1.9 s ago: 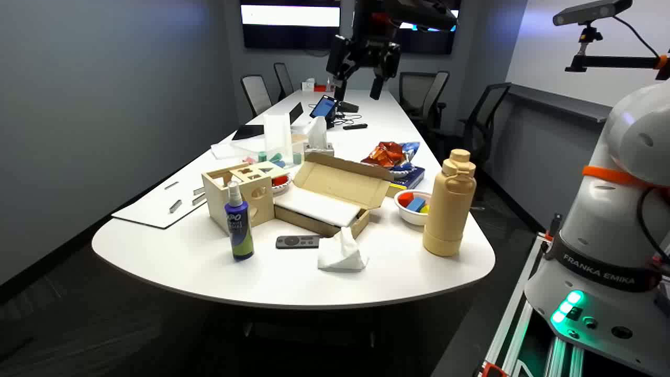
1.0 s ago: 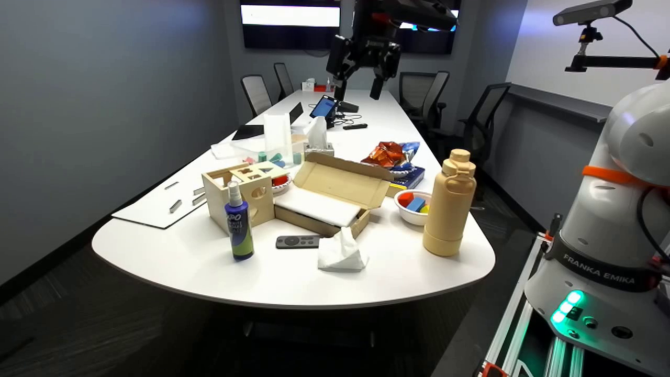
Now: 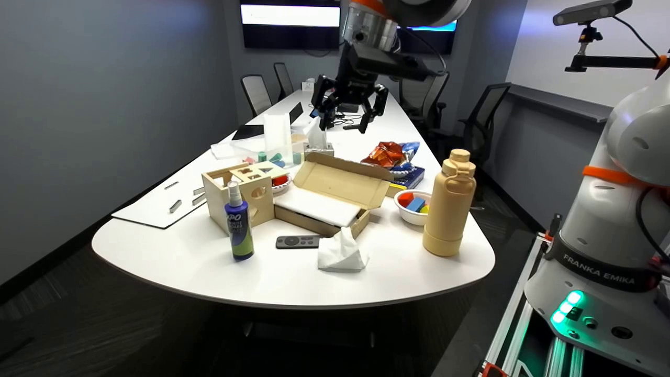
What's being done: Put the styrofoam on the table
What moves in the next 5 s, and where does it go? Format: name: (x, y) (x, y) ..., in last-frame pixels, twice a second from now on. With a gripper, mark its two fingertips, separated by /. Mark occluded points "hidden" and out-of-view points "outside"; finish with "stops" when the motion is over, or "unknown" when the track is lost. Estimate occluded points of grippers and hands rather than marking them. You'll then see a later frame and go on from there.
gripper: (360, 132)/(324, 130) (362, 156)/(327, 149) (368, 176)/(335, 166) (372, 191)/(339, 181) (368, 201)/(335, 190) (361, 196)/(330, 184) (356, 203)/(326, 192) (351, 216)/(322, 205) (354, 219)/(325, 208) stops

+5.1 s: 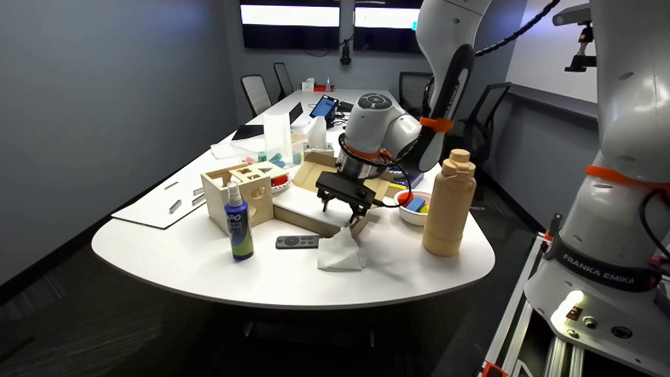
white styrofoam sheet: (316, 206) (310, 204) (309, 203) (308, 189) (306, 175) (301, 162) (289, 153) (297, 185) (311, 227) (307, 252) (313, 243)
gripper: (350, 220)/(326, 210) (341, 215)/(328, 209) (332, 207)/(329, 206) (328, 194)/(325, 192) (324, 169)/(322, 167) (317, 143)/(315, 141) (308, 137)/(305, 135) (313, 166)/(310, 164) (329, 205)/(325, 204) (334, 235)/(331, 234) (342, 231)/(339, 230)

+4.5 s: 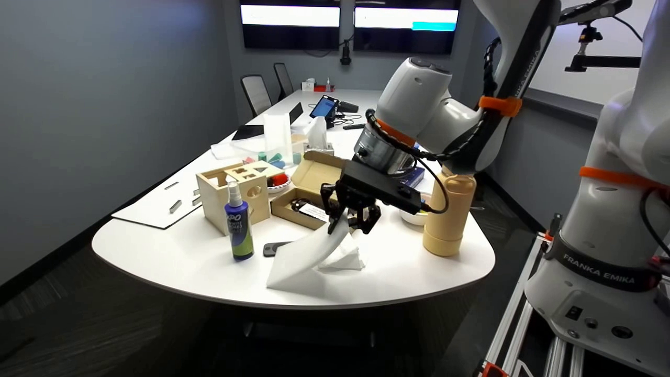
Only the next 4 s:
white styrofoam sheet: (307, 252) (313, 244) (317, 231) (306, 193) (315, 218) (307, 235) (299, 247) (296, 254) (297, 261)
dark remote control: (287, 248) (296, 240) (305, 233) stops
gripper: (333, 233)/(330, 232) (342, 233)/(339, 232) (343, 217)/(340, 216) (324, 174)/(321, 172) (332, 199)/(329, 197) (335, 227)/(332, 225) (329, 230)/(321, 226) (351, 248)/(322, 236) (355, 258)/(317, 246)

